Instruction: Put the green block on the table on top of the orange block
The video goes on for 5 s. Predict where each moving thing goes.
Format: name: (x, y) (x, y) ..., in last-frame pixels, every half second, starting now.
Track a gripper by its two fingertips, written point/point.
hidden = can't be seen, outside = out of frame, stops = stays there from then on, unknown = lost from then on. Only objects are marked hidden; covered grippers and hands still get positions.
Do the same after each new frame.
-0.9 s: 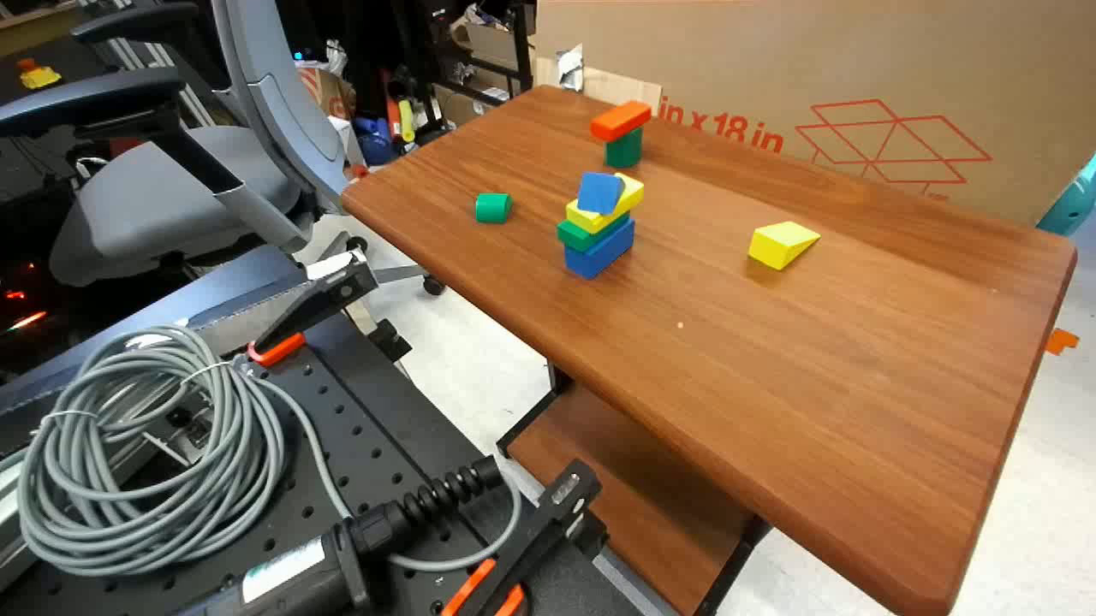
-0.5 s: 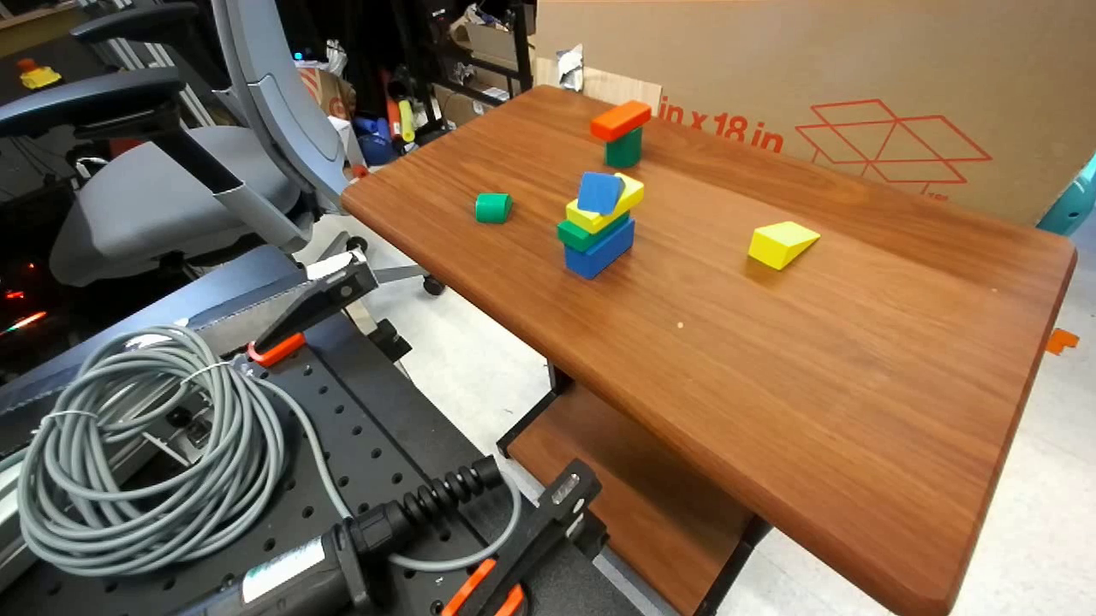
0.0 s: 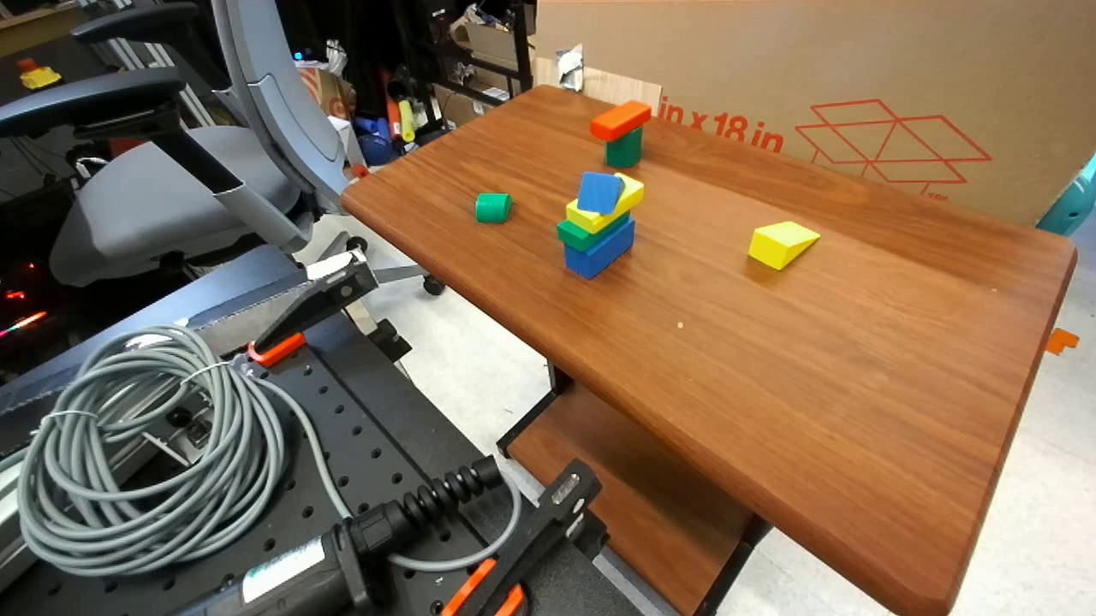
green cylinder block: (493, 207) (493, 207) (493, 207) (493, 207) (493, 207) (493, 207) (493, 207) (488, 204) (497, 176) (543, 81) (599, 13)
black robot gripper: outside outside (380, 74)/(474, 61) (414, 139)/(518, 129) (429, 188)/(525, 186) (447, 195)/(535, 198) (470, 203)/(537, 208) (474, 201)/(519, 201) (491, 172)/(518, 171) (541, 74)/(567, 75) (599, 2)/(625, 5)

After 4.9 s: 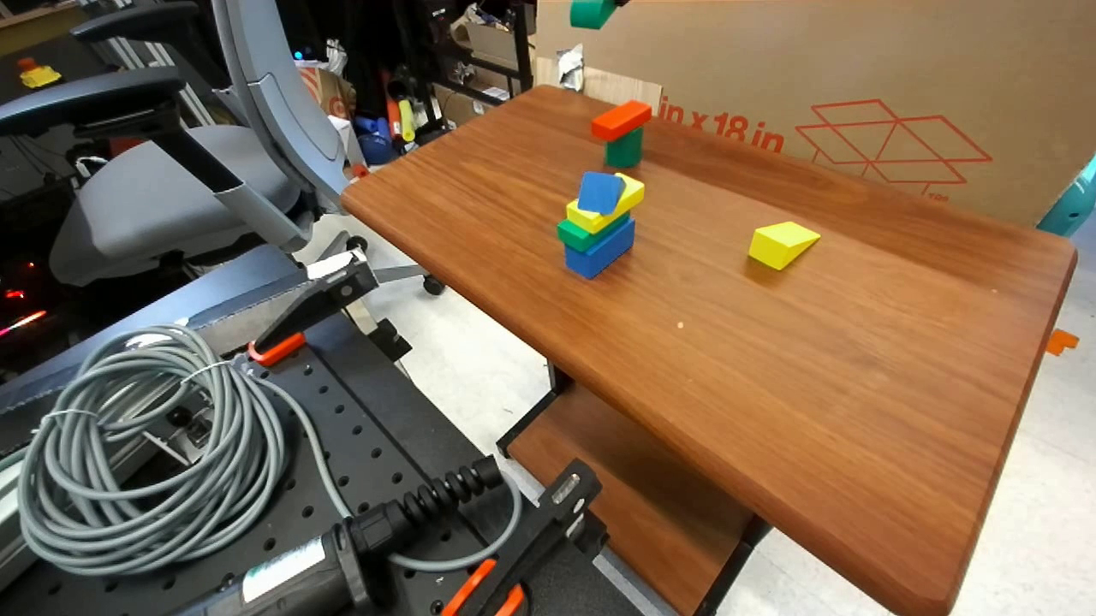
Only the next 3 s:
green cylinder block: (592, 10) (640, 31) (637, 84) (621, 113) stops
black robot gripper: (592, 0)/(618, 2) (641, 17)/(666, 26) (641, 71)/(663, 82) (625, 103)/(645, 113) (617, 98)/(641, 107) (586, 66)/(627, 82) (551, 29)/(612, 55)

